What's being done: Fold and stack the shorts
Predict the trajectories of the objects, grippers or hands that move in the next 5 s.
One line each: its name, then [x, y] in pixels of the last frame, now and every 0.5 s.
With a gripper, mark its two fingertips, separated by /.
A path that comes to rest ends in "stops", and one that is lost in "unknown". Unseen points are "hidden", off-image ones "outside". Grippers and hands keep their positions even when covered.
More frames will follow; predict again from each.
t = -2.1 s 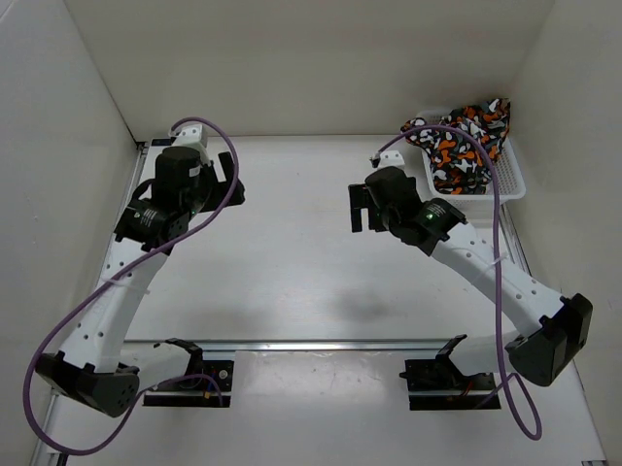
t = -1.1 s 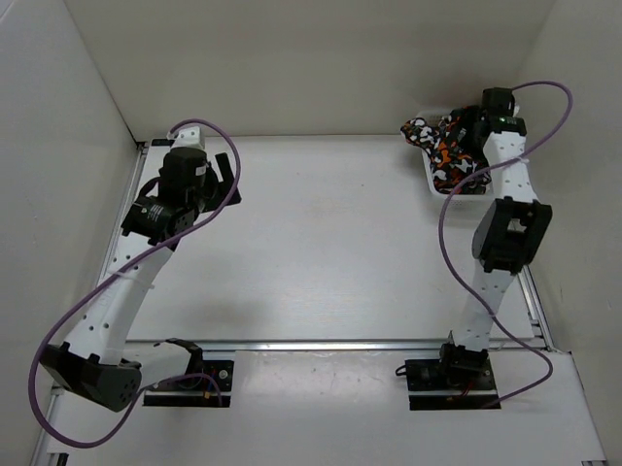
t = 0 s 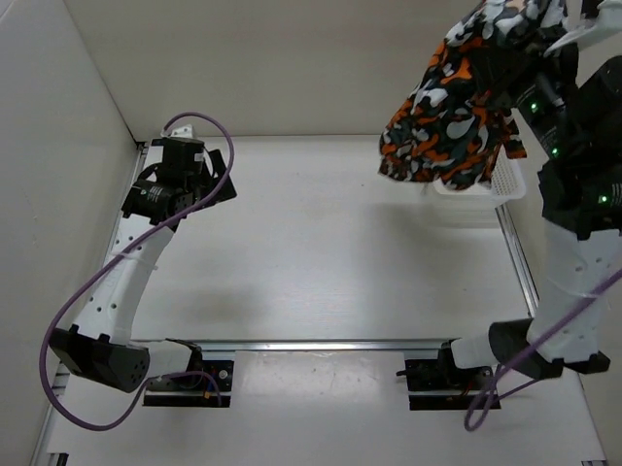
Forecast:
orange camouflage shorts: [464, 102] [342, 260] [341, 265] [345, 262] [339, 247] [314, 207] [282, 155] [284, 215] [284, 216] [284, 215] [292, 219]
robot's left gripper: [195, 200]/[228, 189] [183, 197]/[206, 186] [258, 248]/[286, 243] [286, 250]/[295, 247] [289, 225]/[289, 225] [261, 144]/[261, 144] [226, 103]/[226, 103] [217, 259]/[234, 248] [193, 279]/[207, 264] [196, 276]/[209, 259] [206, 274]/[218, 260]
robot's right gripper: [464, 50]/[464, 50] [340, 167]/[365, 167] [347, 290]/[380, 287] [331, 334]/[346, 328] [354, 309]/[354, 309] [366, 214]/[366, 214] [372, 125]/[372, 125] [384, 266]/[418, 261] [354, 277]/[373, 290] [340, 272]/[350, 281] [382, 262]/[382, 262]

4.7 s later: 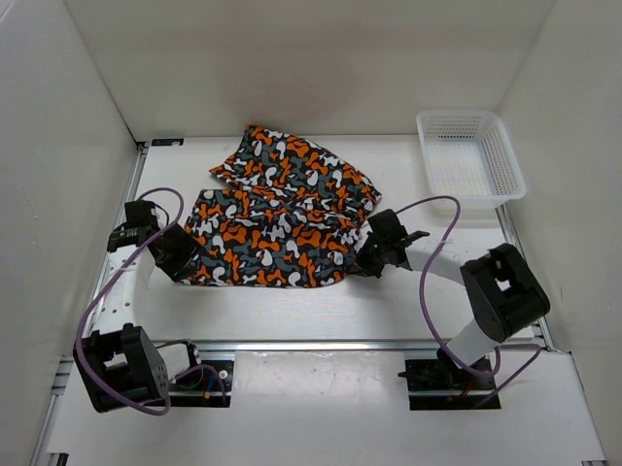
orange camouflage shorts: [284, 214] [298, 223] [304, 227] [305, 224] [306, 220] [306, 220] [307, 220] [307, 220] [307, 214] [303, 190] [283, 207]
robot's left gripper: [196, 271]/[209, 255] [210, 285]/[220, 272] [222, 283]/[229, 275] [224, 262]/[229, 257] [199, 225]/[213, 214] [194, 288]/[209, 275] [210, 278]/[210, 278] [212, 273]/[212, 273] [212, 265]/[212, 265] [160, 116]/[160, 116] [82, 132]/[82, 132]
robot's right gripper: [349, 270]/[349, 270] [391, 272]/[391, 272] [387, 271]/[387, 271] [381, 277]/[381, 277] [379, 279]/[379, 279] [376, 277]/[376, 277] [376, 277]/[378, 278] [373, 291]/[389, 301] [381, 272]/[381, 272] [419, 146]/[419, 146] [464, 169]/[464, 169]

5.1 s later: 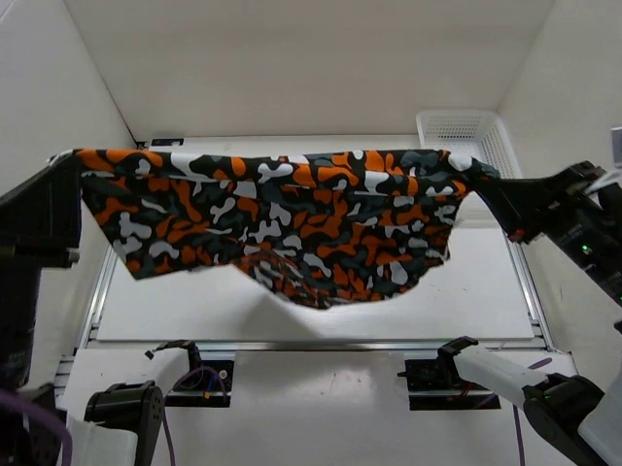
orange camouflage shorts: [277, 217] [277, 240] [290, 241] [296, 242] [300, 251] [305, 268] [307, 274] [307, 276] [306, 274] [305, 268] [304, 268]
robot's left gripper: [69, 148]/[69, 148] [146, 103]/[146, 103] [205, 132]/[205, 132] [204, 145]/[204, 145] [212, 228]/[212, 228] [219, 291]/[219, 291] [218, 284]/[227, 278] [230, 273]/[242, 266] [235, 244]/[246, 238] [219, 208]/[233, 201] [216, 263]/[218, 262]
robot's right gripper: [477, 176]/[477, 176] [429, 183]/[429, 183] [385, 175]/[385, 175] [379, 168]/[379, 168] [402, 208]/[402, 208] [412, 265]/[416, 266] [408, 258]/[418, 261] [386, 248]/[415, 254] [384, 245]/[408, 254] [382, 248]/[408, 258] [388, 259]/[394, 261]

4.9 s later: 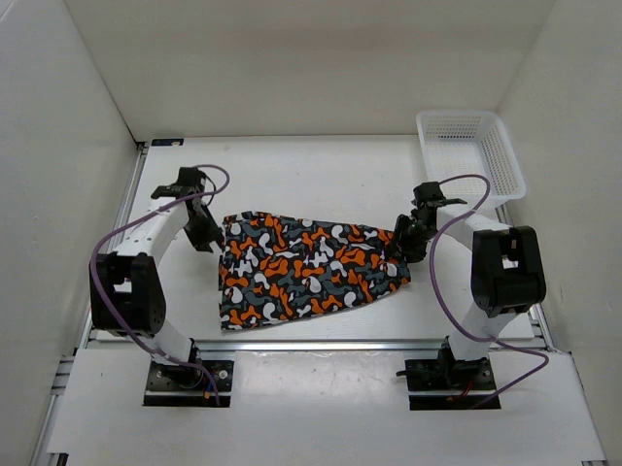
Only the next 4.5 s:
orange camouflage shorts: [304, 268] [304, 266] [317, 253] [295, 258] [286, 262] [285, 261] [285, 261] [285, 260] [284, 257] [284, 253]
robot's left gripper: [213, 250]/[219, 247] [215, 269]/[215, 269] [235, 263]/[235, 263] [238, 259]/[238, 259] [238, 258]/[238, 258] [238, 258]/[238, 258] [208, 214]/[213, 211] [266, 243]/[266, 243] [259, 245]/[259, 245] [218, 181]/[240, 174]
robot's right gripper: [387, 257]/[399, 262] [393, 255]/[393, 255] [398, 215]/[398, 215] [301, 220]/[301, 220] [264, 246]/[264, 246] [243, 249]/[273, 244] [322, 250]/[324, 250] [312, 238]/[312, 238] [310, 233]/[310, 233] [354, 173]/[388, 177]

